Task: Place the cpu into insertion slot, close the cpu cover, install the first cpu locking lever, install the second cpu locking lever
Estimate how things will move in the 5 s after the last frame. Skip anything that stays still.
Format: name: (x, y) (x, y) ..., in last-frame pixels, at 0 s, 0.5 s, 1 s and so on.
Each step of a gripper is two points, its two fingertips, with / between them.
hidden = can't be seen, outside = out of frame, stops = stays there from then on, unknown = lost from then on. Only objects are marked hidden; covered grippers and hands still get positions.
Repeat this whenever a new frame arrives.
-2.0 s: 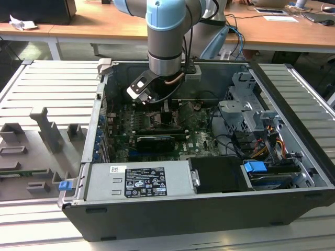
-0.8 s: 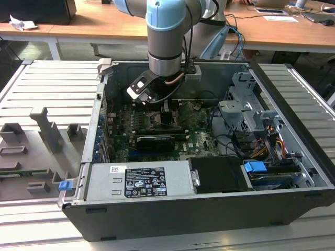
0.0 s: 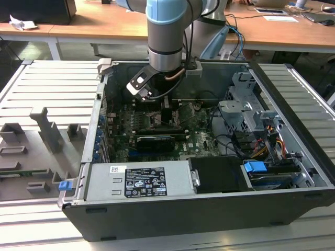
gripper: (166, 125)/(164, 113) (165, 122)/(164, 113) (165, 118)/(165, 116) (165, 117)/(165, 116) (165, 116)/(165, 116) (165, 115)/(165, 115) (165, 114)/(165, 114) (168, 113)/(168, 113) (170, 110)/(170, 110) (171, 105)/(171, 105) (174, 105)/(174, 105)

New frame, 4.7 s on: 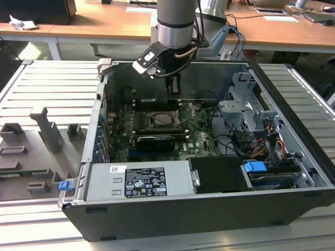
gripper: (171, 105)/(171, 105) (175, 105)/(175, 104) (176, 103)/(176, 103) (183, 103)/(183, 102) (186, 103)/(185, 103) (190, 104)/(190, 104) (193, 105)/(193, 105) (196, 106)/(196, 106) (200, 107)/(200, 107) (201, 109)/(201, 108) (199, 110)/(199, 110)

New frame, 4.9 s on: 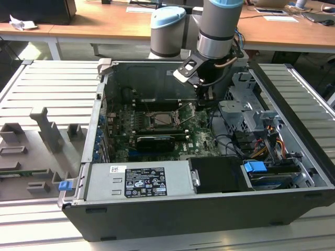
metal CPU cover frame: (185, 113) (184, 113) (182, 112) (181, 112) (178, 111) (175, 111) (167, 117) (163, 119) stops
gripper: (200, 110)/(200, 110) (196, 110)/(196, 110) (194, 110)/(194, 110) (191, 110)/(191, 110) (188, 110)/(188, 110) (183, 110)/(183, 110) (177, 111)/(177, 111) (170, 113)/(170, 113) (165, 115)/(165, 115) (163, 118)/(163, 117) (160, 119)/(160, 119)

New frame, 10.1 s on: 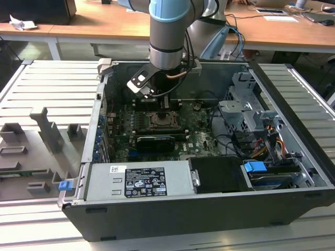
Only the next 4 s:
gripper: (162, 118)/(162, 117) (162, 117)/(162, 116) (162, 115)/(162, 115) (163, 110)/(163, 110) (163, 105)/(163, 105) stops

